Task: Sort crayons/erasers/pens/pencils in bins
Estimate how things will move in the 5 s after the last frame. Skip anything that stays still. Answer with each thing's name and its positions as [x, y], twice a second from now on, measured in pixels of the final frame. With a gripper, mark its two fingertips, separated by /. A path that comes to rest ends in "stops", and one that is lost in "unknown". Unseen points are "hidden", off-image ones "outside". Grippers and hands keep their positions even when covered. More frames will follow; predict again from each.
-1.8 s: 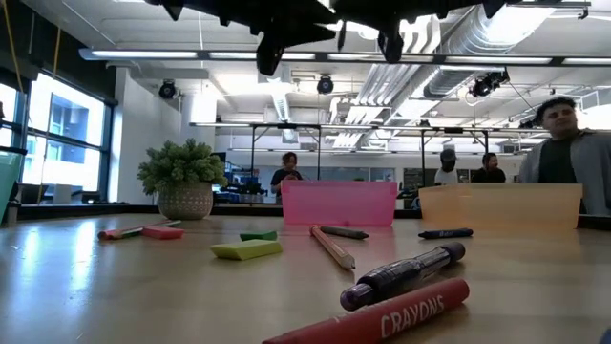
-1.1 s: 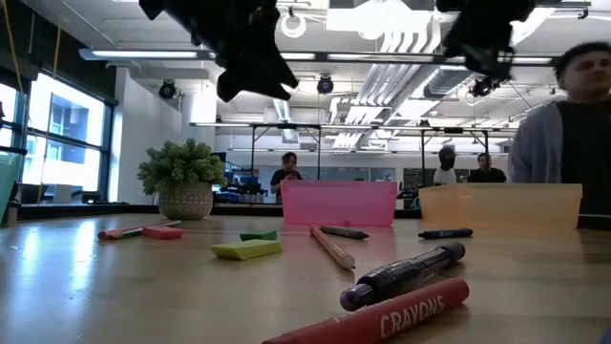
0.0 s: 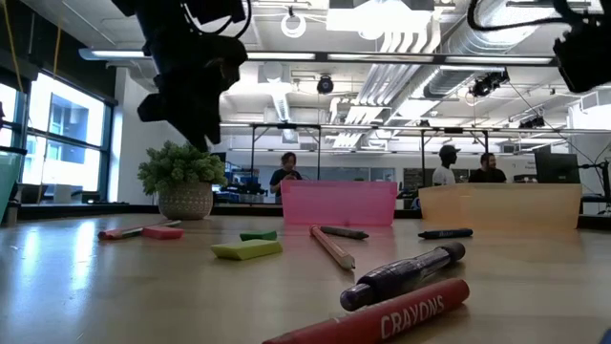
pink pencil: [130, 230] [130, 230] [130, 230] [130, 230] [130, 230] [128, 230] [117, 229] [116, 229] [107, 229] [143, 196] [214, 148]
robot's left gripper: [208, 152]/[218, 146] [189, 157]/[200, 151] [189, 157]/[200, 151] [167, 162]/[181, 159] [132, 190]/[149, 188] [141, 210]/[159, 210] [135, 227]/[153, 229] [133, 230]/[151, 232] [137, 236]/[141, 237] [163, 213]/[164, 213] [244, 138]/[244, 137]
robot's right gripper: outside outside outside outside outside/[501, 14] outside/[465, 18] outside/[468, 21] outside/[468, 21] outside/[468, 20] outside/[466, 21] [452, 9]/[457, 29]

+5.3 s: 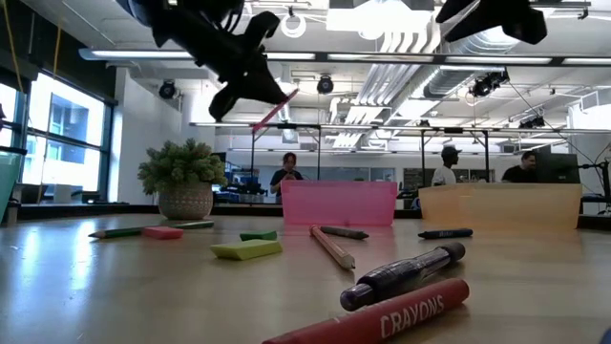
pink pencil: [275, 111] [303, 115] [310, 145] [313, 172] hidden hidden hidden hidden hidden hidden hidden
dark blue crayon: [446, 233] [446, 233] [446, 233] [446, 233] [446, 233] [446, 233] [446, 233] [446, 233] [442, 233] [451, 221] hidden
robot's left gripper: [284, 102]/[285, 102] [304, 102]/[304, 102] [314, 141]/[314, 141] [312, 155]/[314, 154] [309, 157]/[317, 152] [316, 141]/[323, 135] [283, 140]/[289, 135] [273, 135]/[279, 131] [247, 143]/[252, 139] [230, 146]/[235, 144] [230, 145]/[234, 142]
robot's right gripper: [437, 25]/[445, 41] [417, 65]/[426, 74] [417, 83]/[419, 89] [423, 91]/[424, 100] [429, 117]/[429, 126] [436, 146]/[431, 152] [452, 202]/[440, 203] [457, 238]/[443, 236] [453, 242]/[452, 242] [468, 235]/[467, 235] [467, 175]/[467, 175]

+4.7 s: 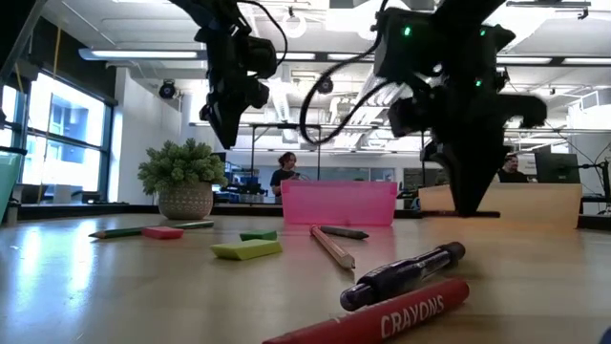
robot's left gripper: [226, 145]/[231, 143] [233, 144]/[236, 141] [248, 141]/[251, 138] [259, 137]/[262, 133] [239, 144]/[245, 140] [215, 154]/[222, 151] [251, 146]/[266, 138] [258, 163]/[276, 157] [257, 210]/[286, 206] [254, 228]/[285, 225] [244, 255]/[270, 257]
robot's right gripper: [465, 216]/[465, 216] [471, 142]/[471, 142] [563, 102]/[563, 102] outside outside outside outside outside outside outside outside

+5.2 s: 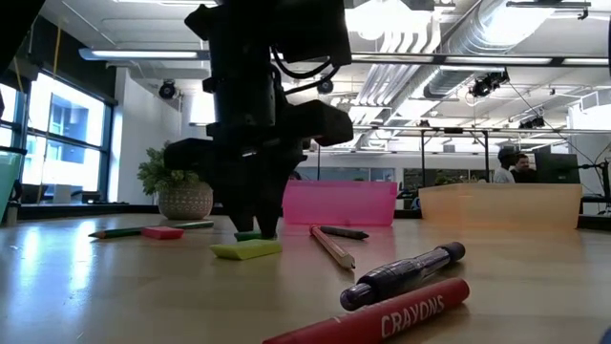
dark green eraser: [255, 236] [250, 230] [191, 142] [40, 60] hidden hidden hidden hidden hidden hidden hidden
robot's left gripper: [245, 256]/[262, 258] [250, 242]/[260, 242] [200, 157]/[205, 155] [7, 63]/[8, 62] outside outside outside outside [163, 27]/[174, 11] [233, 43]/[238, 33] [240, 74]/[244, 68]
robot's right gripper: outside outside outside [576, 44]/[568, 56] [477, 30]/[474, 43] [428, 14]/[425, 27] [499, 90]/[495, 97] [547, 106]/[538, 111] [571, 152]/[562, 153] outside outside

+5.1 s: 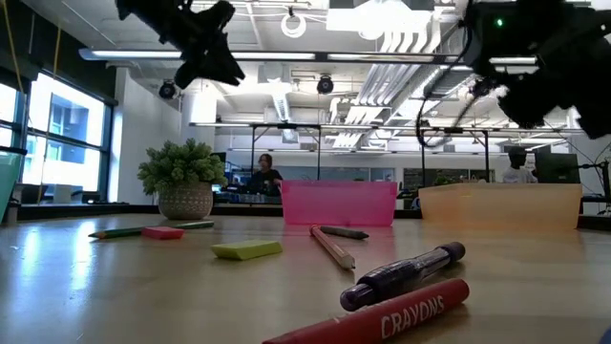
black pen: hidden hidden hidden hidden hidden hidden hidden hidden [553, 238] [518, 237] [514, 237]
robot's left gripper: [239, 80]/[243, 75] [230, 89]/[235, 85] stops
robot's right gripper: outside outside outside outside outside outside outside outside [566, 246]/[584, 247] [518, 222]/[534, 226] [471, 183]/[480, 190]

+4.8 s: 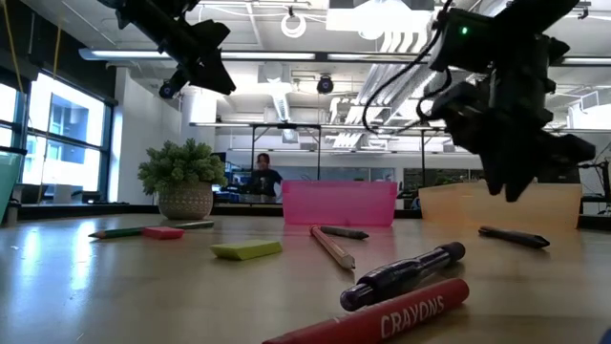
black pen: [514, 237] [514, 237] [514, 237] [514, 237] [514, 237] [490, 235] [475, 230] [442, 187] [421, 133] [461, 146] hidden
robot's left gripper: [229, 89]/[233, 86] [222, 100]/[226, 96] [220, 96]/[224, 89] [196, 85]/[202, 76] [191, 80]/[197, 71] [191, 81]/[196, 72] [174, 100]/[180, 95] [183, 105]/[189, 102] [185, 110]/[190, 108] [184, 112]/[192, 109] [181, 114]/[193, 108]
robot's right gripper: [493, 196]/[506, 202] [446, 158]/[448, 164] [480, 174]/[465, 175] [496, 208]/[468, 205] [502, 238]/[471, 233] [508, 248]/[491, 246] [500, 243]/[496, 242] [476, 206]/[474, 206] [434, 142]/[434, 142] [471, 148]/[471, 148] [498, 176]/[499, 176]

